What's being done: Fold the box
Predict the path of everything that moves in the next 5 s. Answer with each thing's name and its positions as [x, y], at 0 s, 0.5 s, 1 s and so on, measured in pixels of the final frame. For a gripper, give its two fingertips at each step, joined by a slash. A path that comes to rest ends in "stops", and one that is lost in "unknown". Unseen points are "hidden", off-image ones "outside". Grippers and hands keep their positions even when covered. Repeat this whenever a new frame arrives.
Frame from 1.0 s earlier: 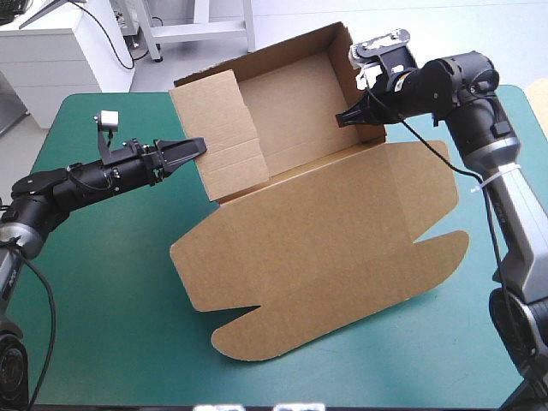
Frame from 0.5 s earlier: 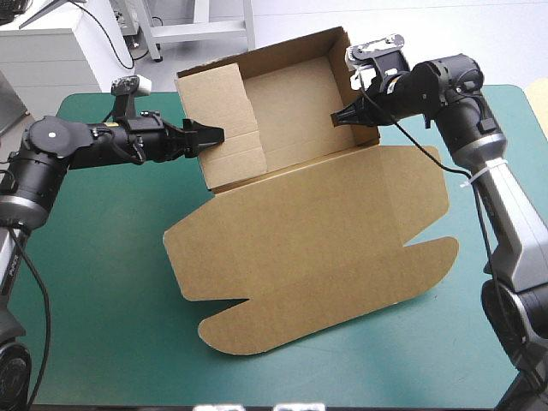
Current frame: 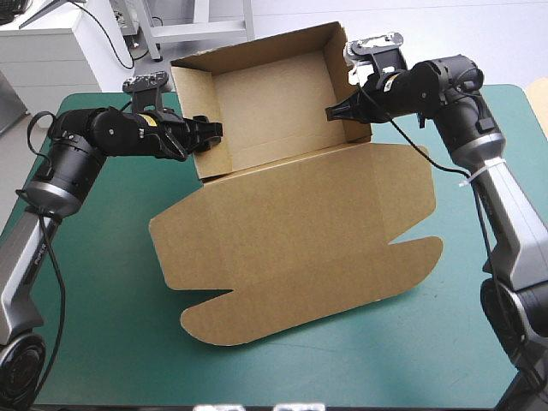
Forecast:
brown cardboard box: [289, 190] [291, 213] [293, 235] [298, 251] [302, 256] [301, 256] [300, 256] [300, 256] [300, 256] [308, 260] [337, 259]
left gripper: [205, 120]/[199, 125] [207, 151]/[200, 152] [212, 177]/[205, 176] [225, 189]/[219, 187] [233, 184]/[227, 182] [229, 160]/[221, 159] [225, 136]/[215, 135] [203, 120]/[190, 120] [154, 180]/[138, 178] [120, 313]/[103, 310] [99, 341]/[82, 337]
right gripper: [350, 107]/[357, 105] [348, 133]/[355, 132] [348, 161]/[355, 159] [357, 184]/[364, 182] [364, 189]/[371, 188] [362, 179]/[371, 178] [359, 169]/[371, 168] [357, 165]/[370, 164] [353, 173]/[365, 171] [352, 179]/[361, 175] [370, 162]/[377, 160]

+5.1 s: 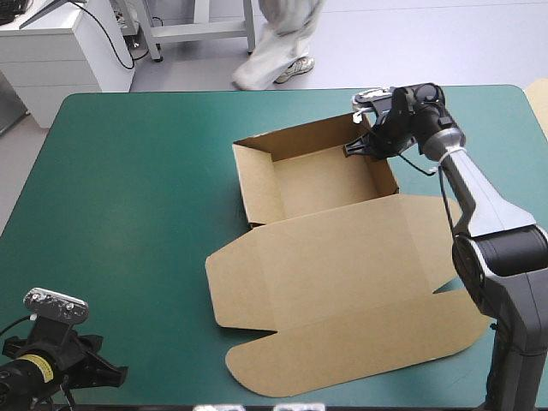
brown cardboard box: [341, 257] [420, 218] [473, 213] [475, 215] stops
left gripper: [99, 341]/[82, 337] [99, 341]/[82, 337] [100, 339]/[83, 336] [100, 339]/[83, 335] [100, 338]/[83, 334] [101, 337]/[83, 334] [105, 338]/[88, 334] [113, 339]/[96, 335] [118, 340]/[101, 336] [123, 341]/[106, 338] [124, 343]/[107, 340]
right gripper: [372, 159]/[379, 157] [476, 137]/[483, 136] outside outside [532, 137]/[541, 139] [486, 128]/[500, 129] [440, 156]/[456, 157] [440, 223]/[456, 225] [439, 286]/[455, 286] [441, 326]/[458, 324] [440, 336]/[457, 334]

